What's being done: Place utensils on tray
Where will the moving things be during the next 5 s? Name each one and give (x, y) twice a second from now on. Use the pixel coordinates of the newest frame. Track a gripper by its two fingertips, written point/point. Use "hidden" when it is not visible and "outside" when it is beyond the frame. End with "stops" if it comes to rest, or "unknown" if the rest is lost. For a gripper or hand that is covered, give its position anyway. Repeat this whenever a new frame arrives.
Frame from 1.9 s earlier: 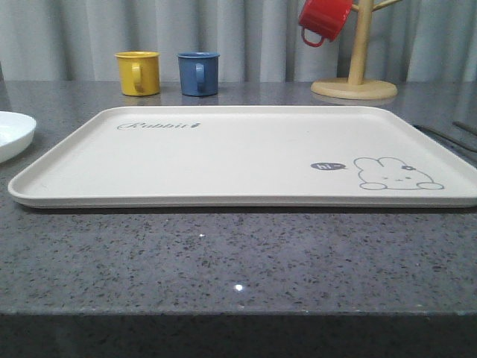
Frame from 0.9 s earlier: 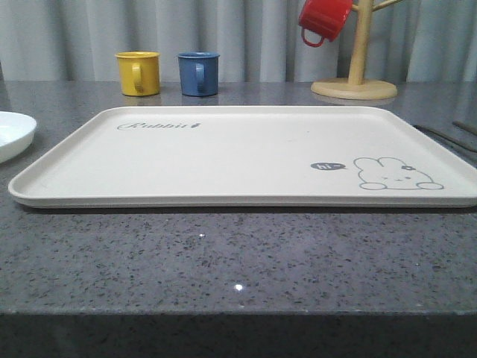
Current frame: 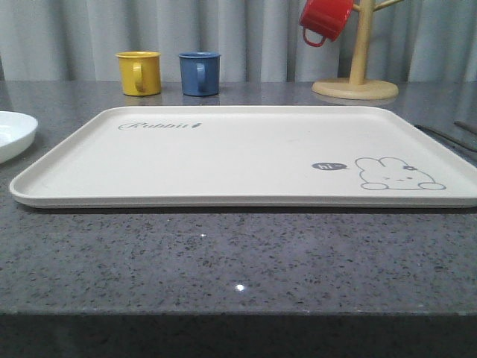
white plate: (13, 136) (13, 136) (13, 136) (13, 136) (13, 136) (12, 135) (20, 119) (90, 55) (151, 107) (167, 139) (168, 142)
left gripper: outside outside outside outside outside (1, 137)/(0, 130) outside (153, 36)/(142, 26) (199, 114)/(184, 102) (228, 152)/(197, 136) (228, 75)/(202, 72)

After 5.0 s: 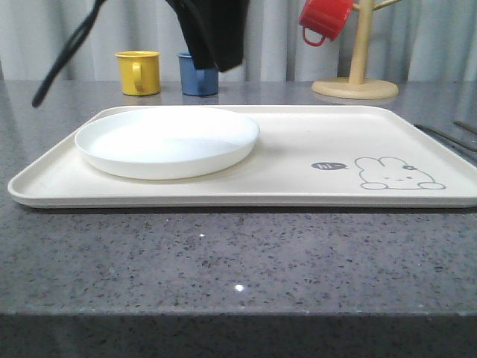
right gripper: outside outside outside outside outside outside outside outside outside (468, 133)/(476, 135) (462, 150)/(476, 152)

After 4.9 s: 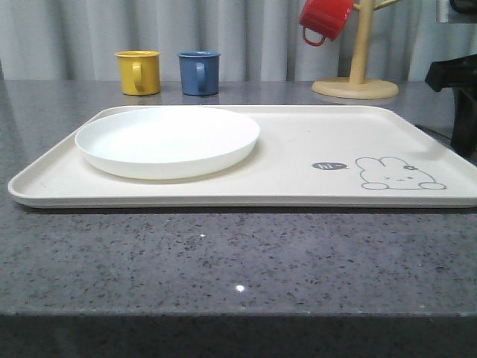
metal fork: (452, 139) (456, 113) (433, 97) (358, 114) (303, 157) stops
right gripper: (461, 154)/(476, 156) (469, 128)/(476, 130) (433, 107)/(439, 108) (339, 116)/(350, 116) (289, 157)/(300, 157) (281, 157)/(310, 157) (336, 100)/(368, 100) outside outside outside outside

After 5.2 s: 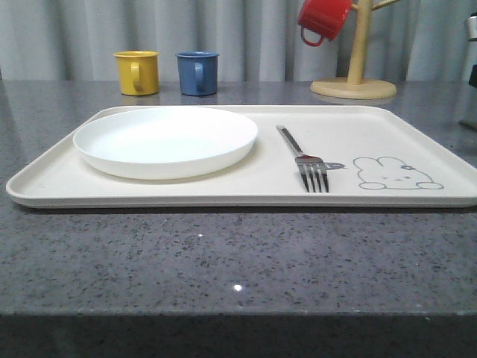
pair of metal chopsticks: (470, 126) (463, 76) (367, 120) (363, 142) (359, 159) stops
right gripper: outside outside (354, 121)/(370, 123) (352, 142)/(369, 144) (348, 159)/(368, 161) (346, 139)/(379, 141) (375, 57)/(409, 58) outside outside outside outside

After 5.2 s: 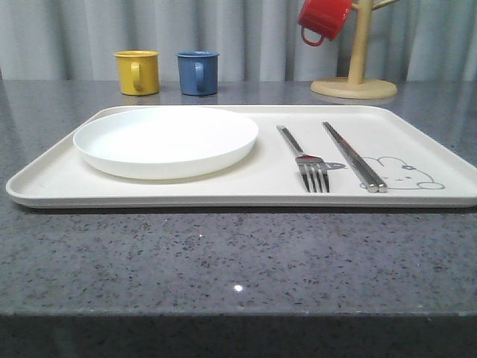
metal spoon: hidden hidden (450, 82) (436, 140) (426, 162) stops
right gripper: outside outside (424, 76)/(436, 77) (408, 130)/(420, 131) (397, 148)/(412, 150) (391, 111)/(425, 116) (414, 0)/(449, 10) outside outside outside outside

